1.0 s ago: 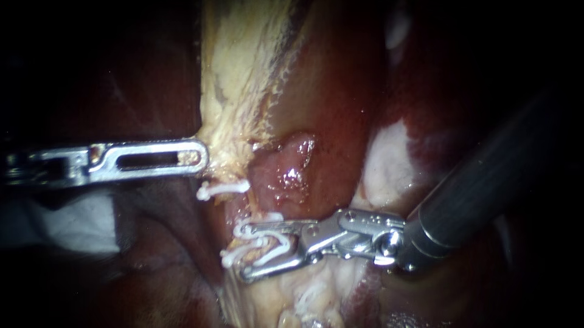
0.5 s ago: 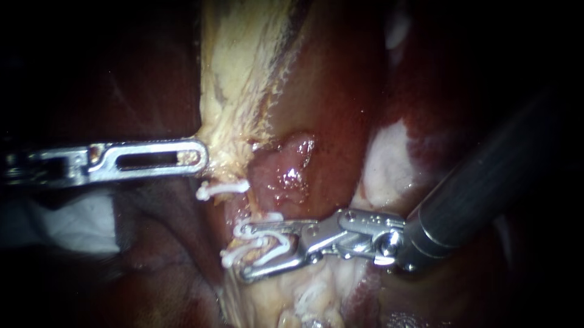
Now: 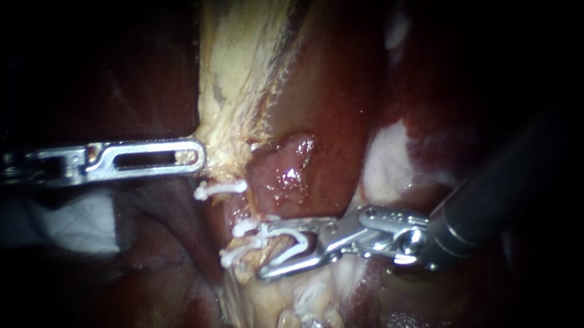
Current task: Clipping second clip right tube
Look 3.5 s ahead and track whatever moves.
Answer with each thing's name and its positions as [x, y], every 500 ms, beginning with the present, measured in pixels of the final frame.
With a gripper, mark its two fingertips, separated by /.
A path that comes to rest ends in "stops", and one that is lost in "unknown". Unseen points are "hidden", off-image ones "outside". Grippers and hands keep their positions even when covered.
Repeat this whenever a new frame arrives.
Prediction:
white surgical clip: [286, 246] [310, 218] [294, 217] [279, 217] [266, 224] [254, 240] [247, 242] [250, 234]
right gripper: [263, 223]/[259, 274] [285, 198]/[286, 246] [272, 197]/[269, 244] [259, 197]/[252, 243] [249, 203]/[240, 251] [226, 218]/[225, 268] [219, 222]/[219, 271] [224, 230]/[224, 242]

